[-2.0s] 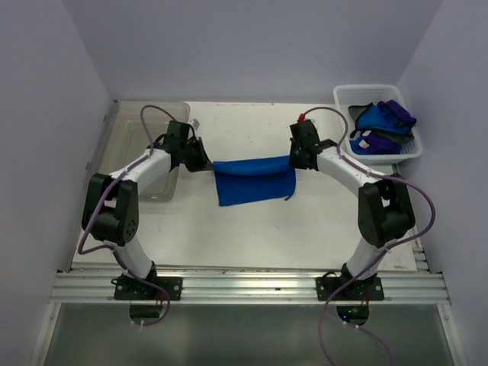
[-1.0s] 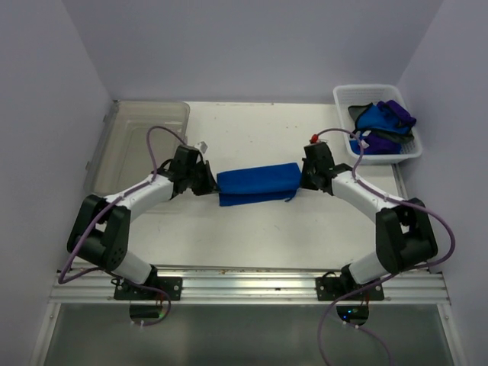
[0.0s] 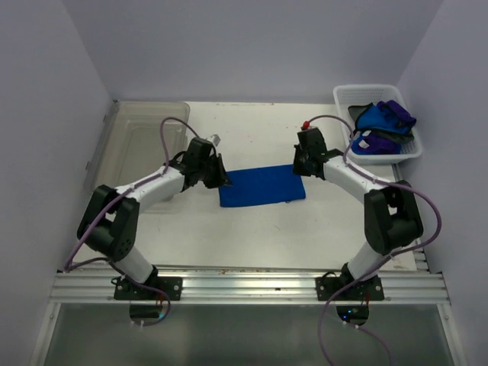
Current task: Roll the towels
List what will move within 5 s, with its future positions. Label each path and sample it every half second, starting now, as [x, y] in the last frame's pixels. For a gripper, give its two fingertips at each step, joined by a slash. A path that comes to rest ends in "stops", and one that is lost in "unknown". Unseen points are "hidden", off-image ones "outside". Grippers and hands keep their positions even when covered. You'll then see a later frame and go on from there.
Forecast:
blue towel: [261, 185] [261, 186] [259, 200] [263, 201] [265, 204] stops
robot's left gripper: [231, 184]/[231, 184] [231, 189]/[231, 189] [240, 176]/[240, 176] [251, 170]/[251, 170] [240, 181]/[240, 181] [252, 199]/[252, 199] [259, 212]/[259, 212] [245, 236]/[256, 236] [249, 236]/[256, 235] [253, 235]/[253, 235] [254, 233]/[254, 233]
robot's right gripper: [296, 171]/[296, 171] [290, 178]/[290, 178] [286, 222]/[286, 222] [290, 205]/[290, 205] [294, 224]/[294, 224] [290, 232]/[293, 232] [286, 235]/[295, 235] [287, 239]/[294, 239] [286, 239]/[292, 239] [290, 240]/[290, 240] [288, 231]/[288, 231]

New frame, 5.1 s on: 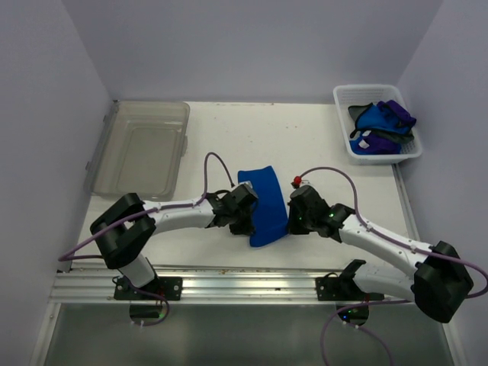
blue towel: [265, 205] [264, 201] [263, 198] stops
robot's left gripper: [254, 233]/[254, 233] [254, 227]/[254, 227] [254, 226]/[254, 226] [251, 224]/[256, 223] [243, 217]/[254, 215] [246, 229]/[248, 229] [256, 230]/[256, 230] [256, 213]/[256, 213] [253, 210]/[253, 210] [248, 205]/[257, 204] [243, 209]/[260, 208]
robot's right gripper: [287, 228]/[287, 228] [284, 219]/[284, 219] [279, 207]/[279, 207] [278, 207]/[278, 207] [279, 207]/[279, 207] [278, 206]/[278, 206] [278, 205]/[278, 205] [278, 205]/[278, 205] [278, 194]/[286, 196] [279, 203]/[288, 203] [275, 202]/[283, 202]

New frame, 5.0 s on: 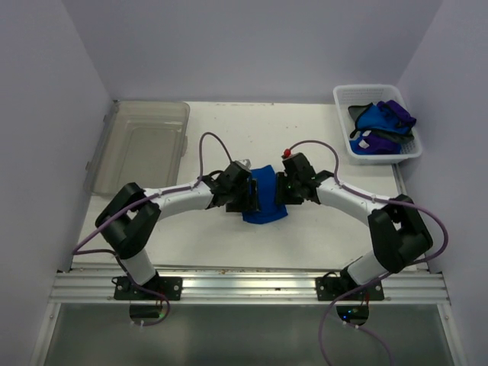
robot's left gripper: [244, 210]/[260, 209] [254, 206]/[254, 206] [251, 204]/[251, 204] [248, 208]/[248, 208] [242, 201]/[255, 199] [250, 199]/[254, 198] [253, 194]/[253, 194] [249, 197]/[249, 197] [243, 201]/[249, 200] [243, 206]/[245, 206] [249, 216]/[251, 216]
robot's right gripper: [275, 202]/[283, 202] [279, 201]/[279, 201] [283, 198]/[283, 198] [281, 200]/[281, 201] [279, 193]/[284, 193] [280, 193]/[285, 193] [280, 193]/[285, 194] [277, 196]/[283, 196] [280, 203]/[285, 203] [273, 212]/[273, 212] [267, 195]/[267, 195]

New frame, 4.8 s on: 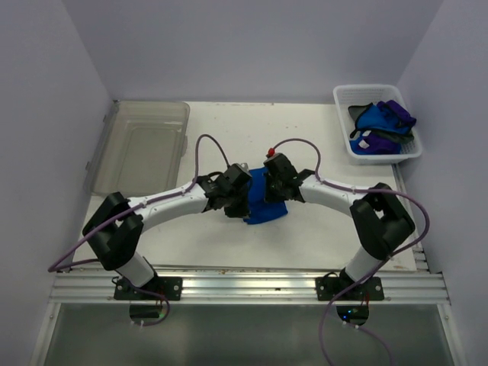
blue towel: [264, 195] [264, 195] [264, 195] [263, 195] [263, 194] [265, 194] [265, 193] [265, 193] [265, 194] [265, 212] [265, 213]
robot's left gripper: [248, 216]/[249, 216] [250, 216]/[252, 216] [254, 196]/[255, 196] [255, 198]/[258, 198] [255, 206]/[258, 206] [256, 207]/[259, 207] [251, 197]/[254, 197] [260, 207]/[262, 207] [255, 211]/[256, 211] [247, 233]/[252, 233] [240, 244]/[250, 243]
robot's right gripper: [266, 199]/[266, 199] [270, 196]/[270, 196] [274, 195]/[274, 195] [273, 197]/[279, 197] [277, 197]/[277, 197] [283, 194]/[283, 194] [284, 196]/[284, 196] [285, 192]/[285, 192] [281, 201]/[281, 201] [288, 218]/[292, 219] [286, 232]/[294, 232]

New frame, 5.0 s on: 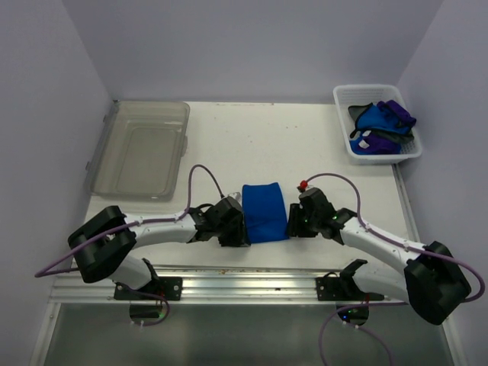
robot's left gripper: [241, 244]/[250, 243] [244, 243]/[251, 242] [248, 242]/[248, 242] [248, 238]/[248, 238] [248, 224]/[248, 224] [247, 216]/[247, 216] [240, 215]/[244, 214] [255, 210]/[259, 209] [256, 211]/[259, 210] [263, 206]/[266, 206] [259, 207]/[262, 207]
robot's right gripper: [285, 232]/[294, 232] [283, 232]/[293, 233] [286, 236]/[287, 236] [287, 228]/[287, 228] [284, 218]/[284, 218] [283, 213]/[283, 213] [282, 210]/[282, 210] [282, 209]/[282, 209] [287, 217]/[287, 217] [287, 215]/[296, 213] [270, 218]/[282, 211]

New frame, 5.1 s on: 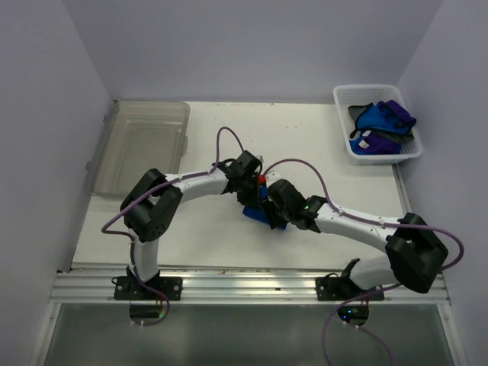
blue towel: [269, 206] [269, 206] [265, 208] [263, 212] [264, 215] [264, 215] [261, 215] [255, 218] [252, 221] stops
robot's left gripper: [259, 207]/[262, 207] [258, 206]/[261, 206] [239, 187]/[253, 185] [223, 221]/[241, 214] [240, 218]/[248, 214] [247, 212]/[247, 212] [246, 212]/[246, 212] [233, 210]/[246, 205] [219, 210]/[234, 203] [221, 217]/[238, 210] [231, 220]/[235, 218]
robot's right gripper: [269, 218]/[281, 211] [270, 220]/[275, 217] [267, 220]/[269, 219] [263, 227]/[265, 226] [260, 229]/[264, 229] [257, 228]/[270, 219] [259, 228]/[264, 223] [254, 228]/[254, 228] [251, 227]/[251, 226] [247, 231]/[248, 231] [247, 231]/[247, 231]

